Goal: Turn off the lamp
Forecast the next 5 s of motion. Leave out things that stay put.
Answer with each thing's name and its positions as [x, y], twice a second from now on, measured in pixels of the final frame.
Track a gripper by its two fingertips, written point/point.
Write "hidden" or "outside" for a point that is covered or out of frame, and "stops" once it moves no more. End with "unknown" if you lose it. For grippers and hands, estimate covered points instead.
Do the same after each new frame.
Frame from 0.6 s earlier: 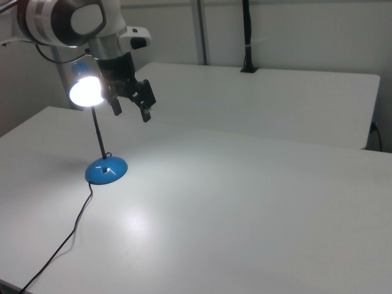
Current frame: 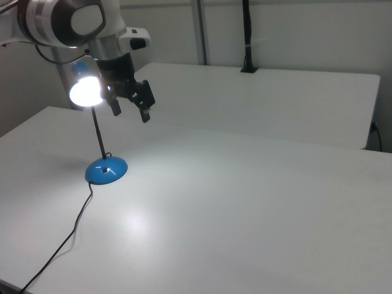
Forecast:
gripper: [146, 121]/[120, 115] [143, 125]/[116, 120] [133, 141]/[102, 140] [112, 156]/[100, 154] [104, 165]/[104, 165] [107, 169]/[107, 169] [109, 171]/[109, 171] [106, 171]/[105, 171] [106, 170]/[106, 170] [106, 171]/[106, 171] [105, 176]/[104, 175]

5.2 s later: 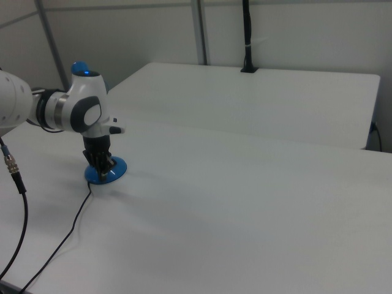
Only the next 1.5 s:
gripper: [103, 180]/[103, 180] [113, 171]/[100, 167] [141, 131]/[116, 124] [155, 117]/[128, 111]

